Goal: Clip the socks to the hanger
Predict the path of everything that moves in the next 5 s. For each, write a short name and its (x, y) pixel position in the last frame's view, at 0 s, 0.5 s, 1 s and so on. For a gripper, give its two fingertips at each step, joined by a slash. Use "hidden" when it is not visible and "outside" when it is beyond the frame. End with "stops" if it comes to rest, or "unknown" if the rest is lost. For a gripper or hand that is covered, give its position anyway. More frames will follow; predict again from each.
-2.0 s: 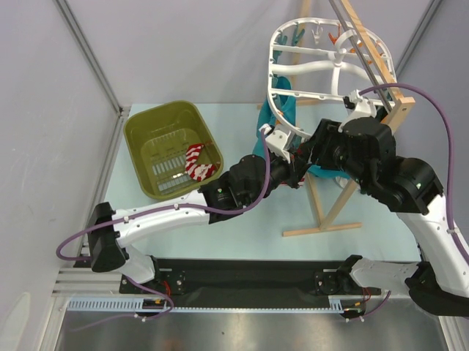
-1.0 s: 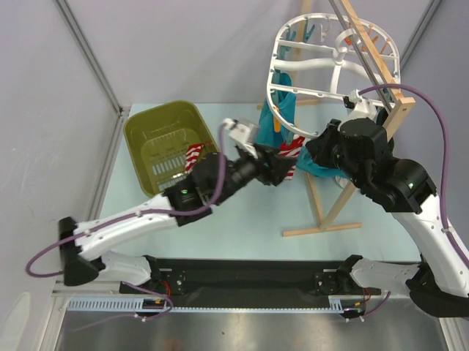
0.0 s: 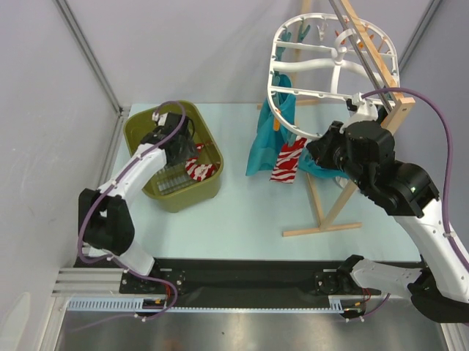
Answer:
red and white striped sock: (199, 165) (192, 159) (183, 152) (181, 143) (181, 135) (180, 137) (178, 147) (179, 149) (180, 147) (184, 133) (211, 141)
robot's left gripper: (175, 163)/(191, 156) (182, 174)/(191, 170) (179, 152)/(179, 152) (167, 131)/(167, 131) (171, 128)/(171, 128) (161, 145)/(171, 135) (176, 130)/(187, 125) (177, 152)/(187, 149) (182, 153)/(182, 153) (173, 121)/(173, 121) (207, 147)/(207, 147)

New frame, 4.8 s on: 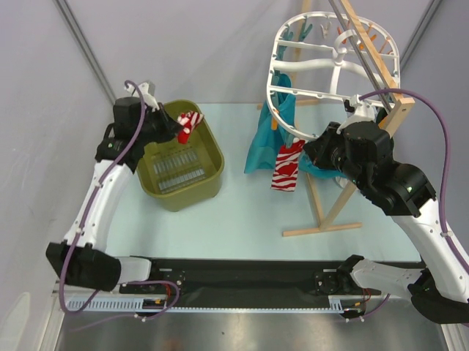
red and white striped sock: (287, 166) (282, 163) (284, 162) (287, 159) (292, 160) (295, 160) (297, 157) (294, 157) (289, 160) (294, 157) (290, 162)
red and white striped sock: (188, 125) (235, 159) (270, 172) (272, 167) (275, 166) (277, 167) (281, 169) (282, 169) (282, 169) (286, 169) (288, 171)
robot's left gripper: (182, 127)/(182, 127) (233, 157)/(233, 157) (267, 161)/(267, 161) (273, 152)/(273, 152) (274, 152)/(274, 152) (278, 153)/(278, 153) (281, 151)/(281, 151) (283, 150)/(283, 150) (285, 148)/(285, 148) (288, 149)/(288, 149) (290, 150)/(290, 150)
robot's right gripper: (309, 147)/(309, 147) (304, 146)/(304, 146) (299, 146)/(299, 146) (298, 146)/(299, 146) (298, 146)/(299, 146) (298, 146)/(298, 146) (298, 146)/(299, 146) (298, 146)/(299, 146) (298, 146)/(298, 146) (300, 147)/(301, 147) (297, 146)/(306, 148)

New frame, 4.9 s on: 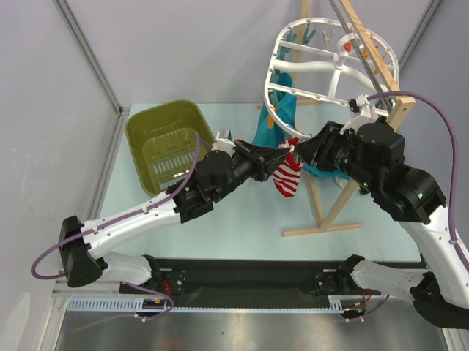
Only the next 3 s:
red and white striped sock: (290, 162) (292, 165) (293, 171) (305, 190) hidden (311, 191) (311, 188)
red and white striped sock: (288, 172) (287, 169) (321, 170) (325, 203) hidden (331, 195) (333, 192)
white round clip hanger: (331, 80) (333, 80) (337, 79) (347, 90) stops
wooden hanger stand: (337, 121) (337, 121) (339, 124) (352, 134) stops
robot's left gripper: (290, 150)/(290, 150) (291, 160)/(292, 146) (273, 177)/(277, 163) (263, 199)/(273, 196) (244, 205)/(251, 207) (205, 208)/(207, 212) (202, 216)/(208, 218)
robot's right gripper: (297, 146)/(305, 148) (294, 146)/(312, 149) (297, 161)/(324, 159) (314, 178)/(340, 167) (285, 204)/(298, 182) (298, 229)/(299, 200) (265, 238)/(281, 216)

